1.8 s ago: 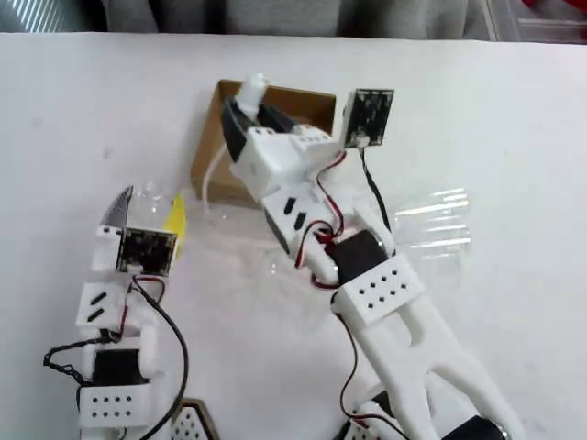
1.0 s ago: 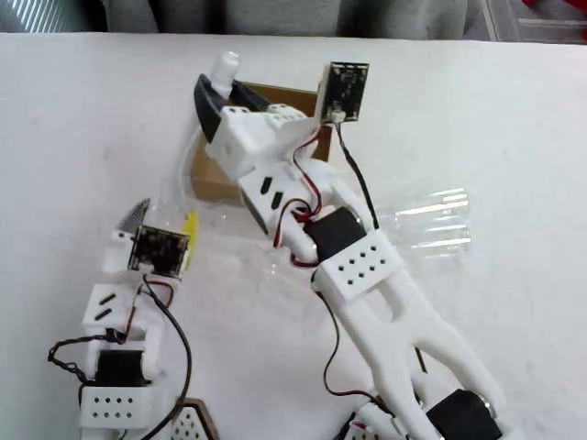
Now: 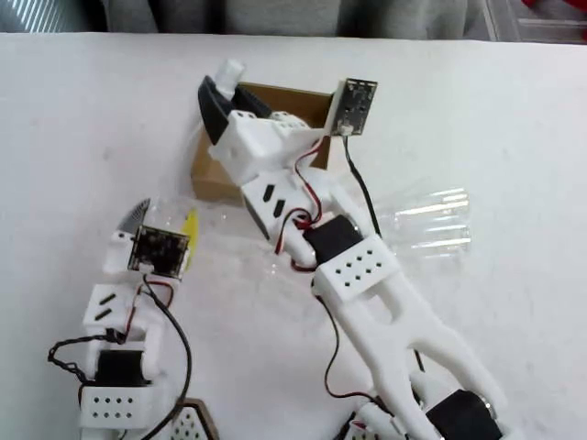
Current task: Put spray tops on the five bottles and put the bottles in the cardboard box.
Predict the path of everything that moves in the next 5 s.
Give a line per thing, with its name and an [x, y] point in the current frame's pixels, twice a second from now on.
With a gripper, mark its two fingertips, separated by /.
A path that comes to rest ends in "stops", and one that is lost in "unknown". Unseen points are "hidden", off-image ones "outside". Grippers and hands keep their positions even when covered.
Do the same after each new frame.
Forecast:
white spray top: [223, 95] [216, 109] [193, 139] [172, 170] [171, 175] [178, 182] [167, 181] [133, 172] [85, 159] [57, 149] [35, 138]
clear plastic bottle: [166, 223] [166, 223] [166, 223] [166, 223] [166, 223] [166, 223] [156, 220] [131, 213] [94, 203] [78, 193] [75, 178]
left gripper: [149, 198]/[194, 208] [149, 198]/[194, 208] [149, 198]/[194, 208] [149, 198]/[194, 208] [149, 198]/[194, 208] [149, 199]/[195, 209] [137, 196]/[183, 204] [108, 188]/[155, 189] [65, 175]/[118, 165] [43, 163]/[97, 149] [35, 152]/[82, 130]
right gripper: [206, 76]/[235, 85] [201, 94]/[228, 102] [178, 128]/[205, 132] [157, 160]/[184, 161] [154, 167]/[182, 167] [159, 179]/[191, 176] [174, 171]/[209, 169] [198, 167]/[235, 167] [232, 175]/[268, 178] [258, 178]/[293, 183] [275, 181]/[309, 185]

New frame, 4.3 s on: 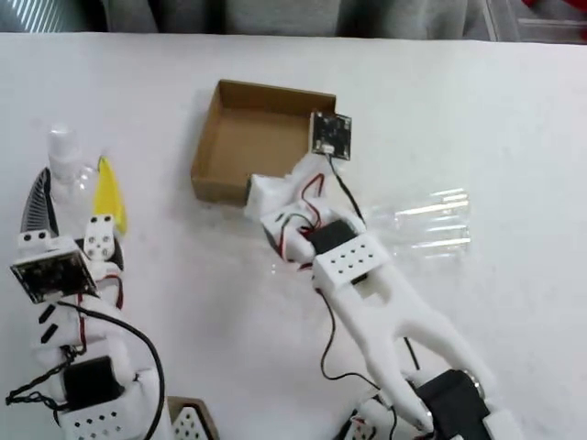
white spray top: [66, 154] [44, 143] [21, 131] [89, 75] [156, 28] [203, 24] [226, 26] [234, 33] [236, 39] [238, 42] [240, 43]
clear plastic bottle: [79, 199] [76, 184] [73, 170] [126, 124] [176, 84] [207, 71] [225, 71] [232, 76] [233, 81] stops
left gripper: [47, 167]/[103, 156] [38, 156]/[88, 137] [29, 146]/[73, 119] [87, 95]/[138, 78] [145, 50]/[198, 45] [190, 39]/[235, 43] [212, 40]/[253, 45] [221, 45]/[258, 49] [222, 51]/[260, 54] [223, 53]/[261, 57] [224, 55]/[262, 60]
right gripper: [251, 177]/[286, 181] [268, 180]/[302, 184] [285, 183]/[318, 187] [300, 183]/[333, 188] [314, 183]/[347, 189] [325, 181]/[357, 190] stops

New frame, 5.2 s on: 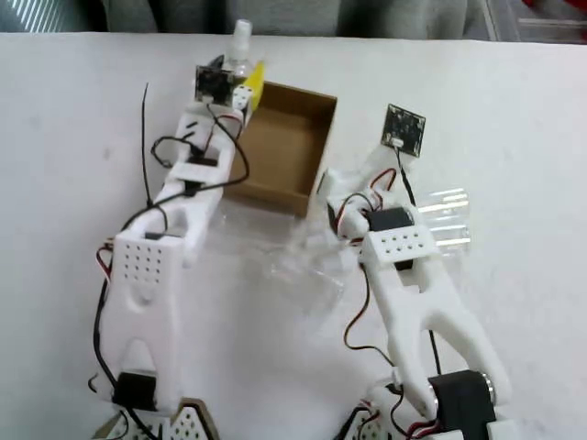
white spray top: [240, 43] [239, 44] [238, 45] [232, 52] [227, 57] stops
clear plastic bottle: [236, 85] [236, 87] [237, 88] [232, 95] [227, 100] stops
left gripper: [225, 55]/[262, 60] [222, 60]/[280, 79] [218, 64]/[297, 97] [207, 73]/[286, 95] [196, 83]/[272, 95] [188, 95]/[249, 103] [179, 107]/[227, 111] [148, 148]/[177, 150] [106, 209]/[124, 209] [88, 241]/[102, 240] [81, 254]/[94, 252]
right gripper: [325, 181]/[357, 188] [325, 181]/[357, 188] [325, 181]/[357, 188] [325, 181]/[357, 188] [325, 181]/[357, 188] [325, 181]/[357, 188] [325, 181]/[357, 188] [323, 187]/[355, 193] [313, 217]/[342, 211] [295, 245]/[315, 225] [275, 263]/[282, 230]

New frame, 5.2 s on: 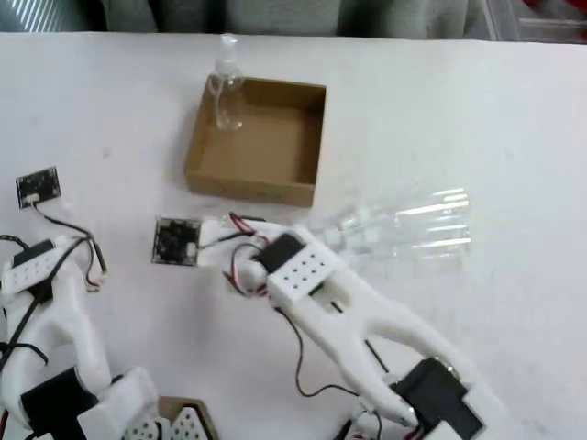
right gripper: [267, 269]/[270, 233] [252, 254]/[256, 217] [256, 255]/[259, 216] [266, 271]/[268, 228] [280, 291]/[289, 245] [289, 298]/[304, 252] [288, 296]/[304, 251] [282, 295]/[299, 253] [279, 297]/[298, 255] [277, 295]/[297, 254] [273, 296]/[293, 255]

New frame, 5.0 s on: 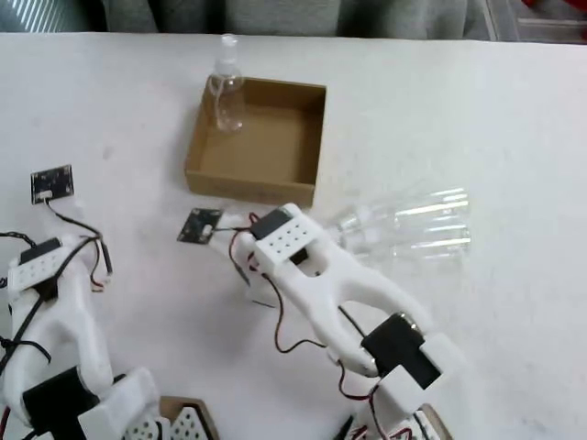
clear plastic bottle: hidden hidden hidden [385, 273] [422, 290] [451, 306] stops
left gripper: [83, 257]/[95, 256] [83, 257]/[95, 256] [83, 257]/[95, 256] [83, 257]/[95, 256] [95, 252]/[108, 252] [162, 238]/[174, 243] [260, 238]/[267, 257] [312, 250]/[310, 282] [330, 245]/[327, 280] [333, 249]/[328, 285] [326, 257]/[318, 293]
right gripper: [273, 296]/[293, 255] [275, 291]/[293, 259] [302, 285]/[322, 258] [346, 277]/[370, 254] [400, 282]/[431, 271] [431, 293]/[466, 290] [434, 295]/[469, 293] stops

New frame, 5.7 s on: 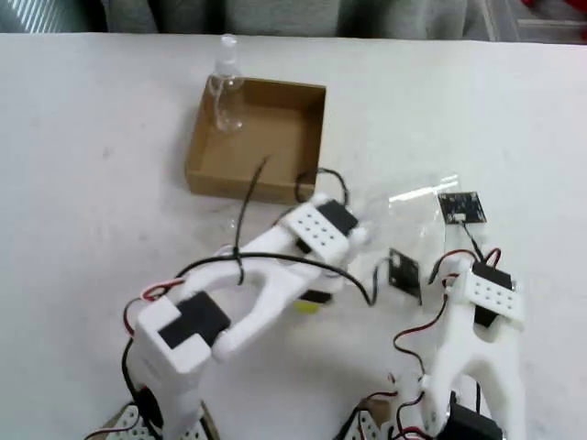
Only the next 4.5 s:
left gripper: [316, 268]/[305, 304] [243, 268]/[238, 303] [166, 259]/[172, 289] [127, 254]/[139, 280] [119, 254]/[134, 277] [112, 255]/[128, 274] [122, 272]/[142, 288] [132, 278]/[151, 291] [121, 261]/[139, 272] [107, 241]/[126, 250]

